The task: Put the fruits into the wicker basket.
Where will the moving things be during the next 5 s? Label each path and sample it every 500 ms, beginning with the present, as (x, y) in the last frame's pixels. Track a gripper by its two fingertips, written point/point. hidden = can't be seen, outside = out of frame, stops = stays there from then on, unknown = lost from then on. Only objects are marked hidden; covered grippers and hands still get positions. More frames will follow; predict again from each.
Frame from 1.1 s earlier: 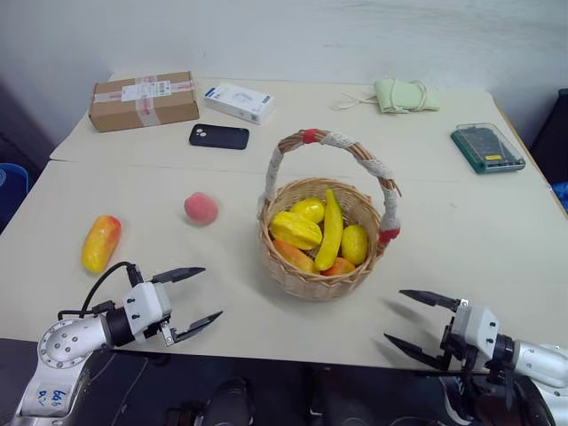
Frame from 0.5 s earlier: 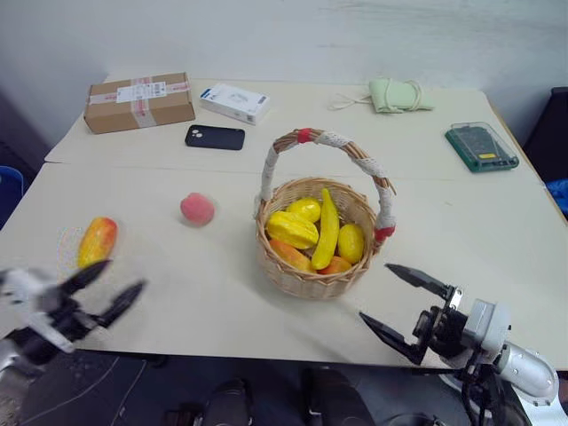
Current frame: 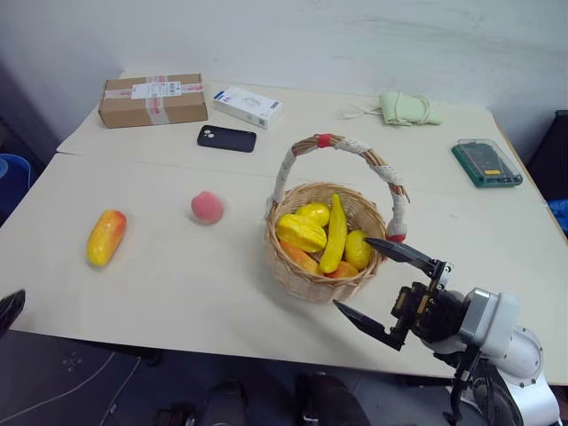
yellow-red mango: (106, 238) (103, 238) (111, 229) (235, 216) (312, 224) (312, 239) (325, 241) (314, 241) stops
pink peach: (207, 207) (199, 208) (194, 209) (192, 210) (186, 212) (189, 211) (202, 208) (189, 207) (197, 207) (288, 215) (307, 209)
wicker basket with handle: (330, 230) (322, 228) (316, 226) (313, 226) (307, 226) (309, 227) (324, 229) (312, 227) stops
left gripper: (0, 280)/(25, 290) (64, 232)/(95, 237) (105, 233)/(121, 245) (227, 210)/(237, 236) (244, 198)/(252, 229) (142, 192)/(160, 217) (127, 185)/(153, 210) (196, 192)/(217, 214) (202, 195)/(217, 219) (295, 199)/(311, 236) (244, 214)/(248, 259)
right gripper: (363, 239)/(333, 300) (367, 237)/(337, 293) (382, 238)/(349, 288) (403, 255)/(366, 302) (406, 263)/(369, 314) (384, 248)/(350, 306) (366, 227)/(334, 284) (369, 225)/(335, 279) (392, 218)/(352, 269) (442, 220)/(394, 259) (419, 227)/(379, 265)

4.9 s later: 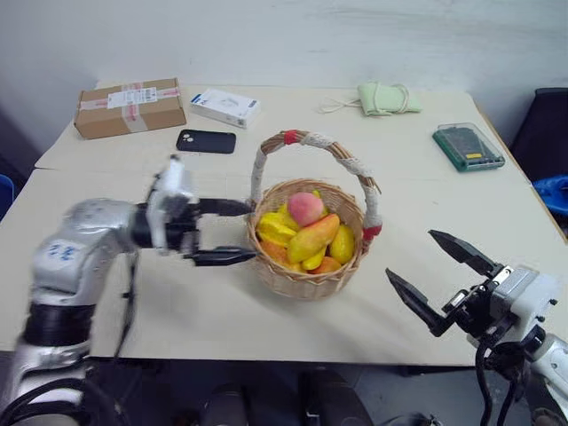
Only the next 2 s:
yellow-red mango: (313, 238) (320, 239) (319, 237) (434, 205) (490, 200)
pink peach: (305, 209) (311, 209) (313, 206) (441, 173) (501, 173)
wicker basket with handle: (310, 226) (317, 226) (318, 223) (441, 187) (490, 186)
left gripper: (254, 209)/(258, 254) (207, 236)/(207, 282) (213, 232)/(215, 281) (241, 218)/(239, 267) (254, 216)/(252, 264)
right gripper: (428, 231)/(385, 269) (383, 213)/(357, 248) (360, 228)/(357, 235) (488, 208)/(479, 214) (538, 204)/(529, 208)

